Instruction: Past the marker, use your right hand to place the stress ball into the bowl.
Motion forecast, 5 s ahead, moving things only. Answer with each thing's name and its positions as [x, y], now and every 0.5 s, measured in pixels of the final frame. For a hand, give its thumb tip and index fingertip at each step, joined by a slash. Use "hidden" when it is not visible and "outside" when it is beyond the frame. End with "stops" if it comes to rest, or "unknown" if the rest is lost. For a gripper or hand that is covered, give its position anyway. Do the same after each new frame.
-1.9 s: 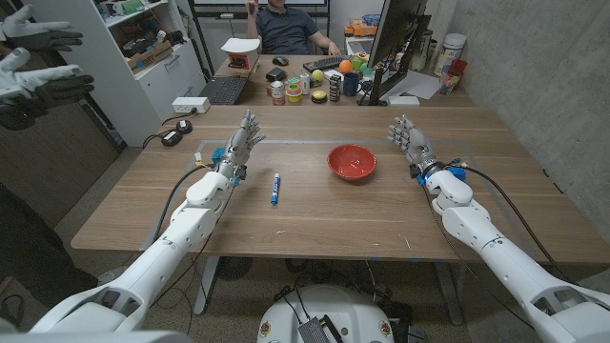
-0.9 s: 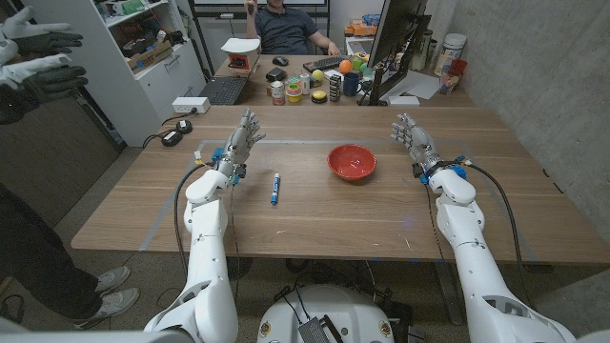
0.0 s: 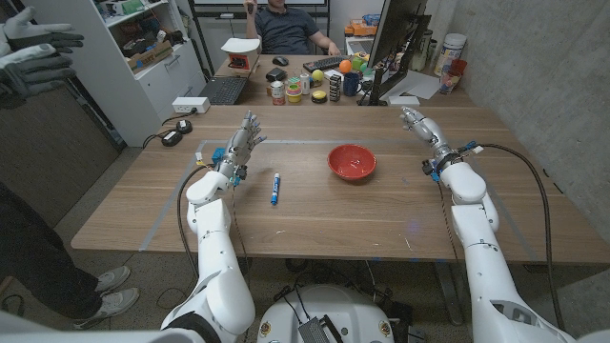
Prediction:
left robot hand: [266, 137]/[256, 116] [267, 137]/[256, 116] [268, 138]/[257, 116] [272, 137]/[262, 116] [275, 137]/[266, 116] stops
right robot hand: [403, 127]/[402, 109] [404, 112]/[406, 107] [416, 115]/[422, 107] [434, 120]/[444, 109] [445, 128]/[458, 111] [452, 137]/[467, 117] [451, 147]/[468, 127] [450, 155]/[467, 135] [448, 161]/[464, 142] [445, 167]/[459, 149] [443, 172]/[454, 156]
gloved human hand on the right: [2, 40]/[53, 48] [0, 42]/[46, 48] [0, 48]/[39, 56] [0, 59]/[31, 66] [0, 77]/[38, 81] [0, 93]/[45, 94] [0, 108]/[54, 109] [2, 122]/[61, 120] [6, 131]/[65, 127] [8, 136]/[68, 132] [11, 142]/[71, 137]

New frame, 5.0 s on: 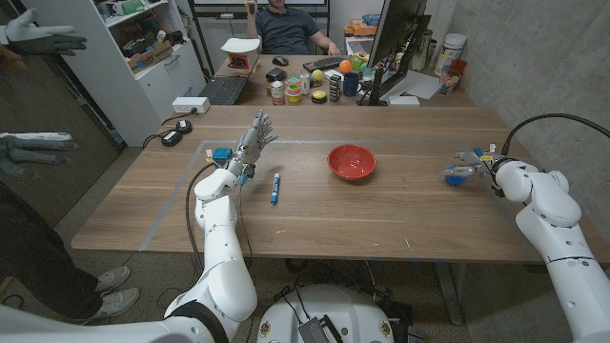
blue spiky stress ball: [455, 175] [455, 175] [454, 176] [452, 176] [449, 171] [446, 162] [440, 152] [434, 143] [423, 137] [412, 130] [395, 128]
right robot hand: [443, 172]/[454, 156] [444, 174]/[451, 162] [443, 176]/[450, 166] [442, 176]/[449, 166] [439, 172]/[446, 161] [435, 164]/[442, 152] [430, 155]/[439, 142] [424, 147]/[433, 132] [414, 141]/[421, 125] [403, 135]/[409, 118] [386, 134]/[391, 116]
gloved human hand on the right: [11, 142]/[71, 137] [16, 144]/[72, 143] [20, 145]/[62, 153] [21, 139]/[53, 145] [18, 127]/[44, 131] [10, 111]/[33, 112] [6, 94]/[24, 96] [2, 78]/[18, 81] [3, 65]/[20, 68] [5, 51]/[24, 55] [8, 48]/[27, 52]

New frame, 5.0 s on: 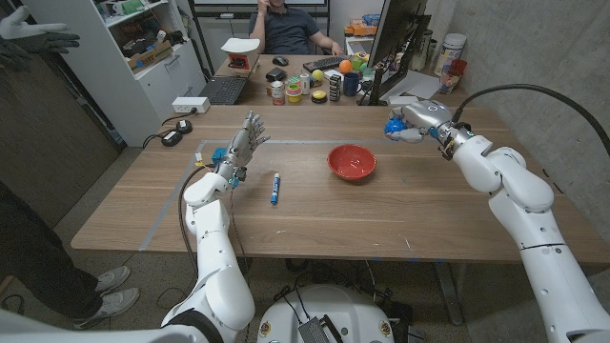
blue spiky stress ball: [395, 128] [376, 129] [361, 131] [350, 135] [345, 139] [345, 145] [345, 151] [344, 153] [343, 154] [353, 163] [352, 162]
right robot hand: [386, 134]/[391, 116] [367, 136]/[370, 117] [353, 139]/[355, 120] [344, 142]/[344, 123] [341, 145]/[339, 128] [341, 153]/[338, 135] [342, 157]/[338, 140] [342, 160]/[337, 143] [340, 162]/[335, 144] [337, 163]/[334, 143] [335, 161]/[332, 140]
gloved human hand on the right: [8, 48]/[27, 52] [13, 48]/[33, 50] [20, 54]/[41, 53] [30, 63]/[52, 57] [40, 71]/[62, 62] [46, 80]/[70, 71] [49, 86]/[74, 76] [50, 87]/[76, 78] [47, 88]/[80, 77] [41, 83]/[80, 68] [35, 77]/[78, 60]

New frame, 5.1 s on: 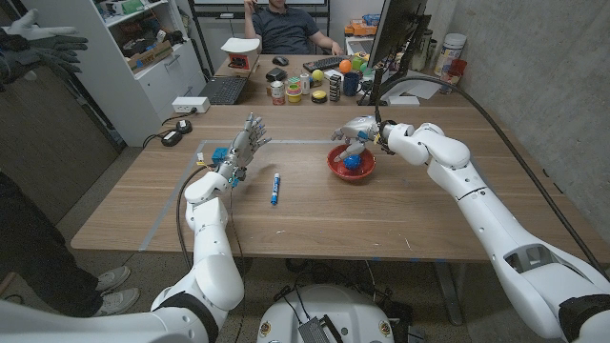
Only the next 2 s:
right robot hand: [335, 160]/[332, 139] [331, 154]/[329, 132] [329, 149]/[327, 126] [326, 145]/[325, 120] [323, 138]/[322, 111]
gloved human hand on the right: [34, 76]/[77, 59] [28, 69]/[74, 49] [23, 63]/[68, 38] [16, 52]/[59, 25] [9, 35]/[49, 10]

